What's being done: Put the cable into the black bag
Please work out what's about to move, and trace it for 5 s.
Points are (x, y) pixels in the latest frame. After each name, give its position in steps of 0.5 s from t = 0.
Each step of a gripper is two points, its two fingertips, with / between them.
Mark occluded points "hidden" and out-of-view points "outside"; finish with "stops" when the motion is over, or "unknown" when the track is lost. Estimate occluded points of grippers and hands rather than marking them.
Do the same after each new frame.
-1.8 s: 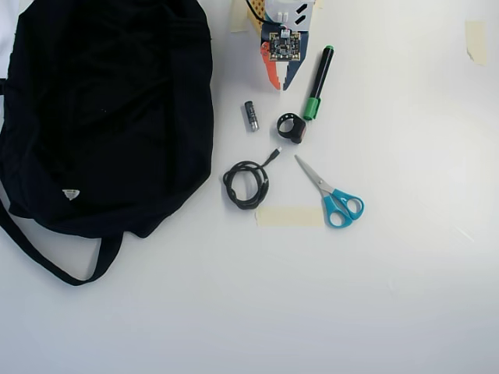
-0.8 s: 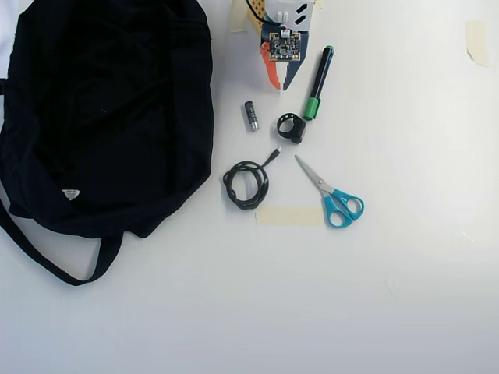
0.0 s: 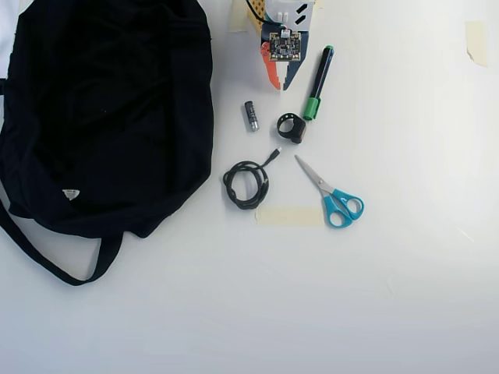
gripper: (277, 92)/(277, 92) (277, 92)/(277, 92) (277, 93)/(277, 93) (288, 122)/(288, 122) (302, 162)/(302, 161) (286, 205)/(286, 205) (268, 206)/(269, 206) (269, 203)/(269, 203) (271, 147)/(271, 147) (272, 120)/(272, 120) (272, 121)/(272, 121)

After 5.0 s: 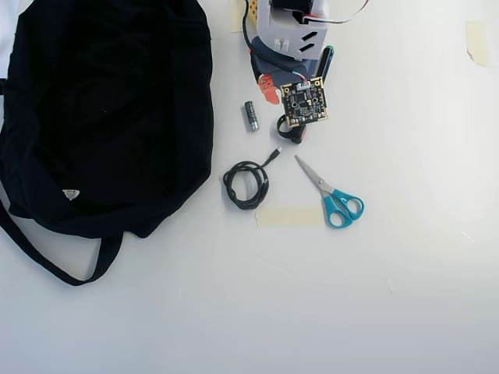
gripper: (272, 121)/(272, 121) (272, 121)/(272, 121) (263, 137)/(272, 143) (243, 160)/(259, 175) (235, 189)/(250, 204) (235, 193)/(252, 206) (236, 196)/(257, 212) (241, 201)/(274, 224) (249, 201)/(282, 223) stops

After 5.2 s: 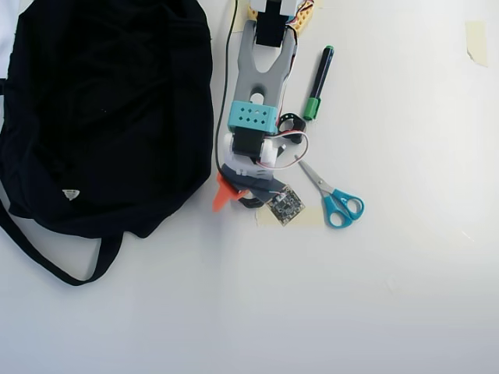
coiled black cable: (252, 180) (252, 180) (263, 170) (267, 173) (283, 174) (293, 146) (279, 101) (223, 59) (151, 53) (121, 64) (118, 74)
gripper: (247, 201)/(274, 220) (247, 201)/(259, 210) (244, 200)/(246, 201) (243, 206)/(244, 207) (253, 199)/(254, 200) (257, 175)/(259, 176) (252, 118)/(253, 119) (181, 64)/(181, 65) (97, 25)/(96, 25) (74, 39)/(73, 39) (138, 75)/(132, 82)

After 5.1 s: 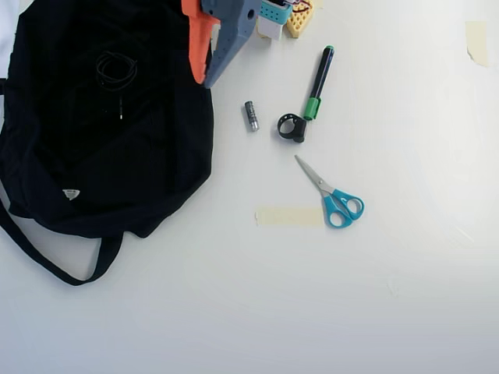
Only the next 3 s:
gripper: (201, 96)/(202, 96) (265, 88)/(266, 88) (269, 94)/(269, 95) stops

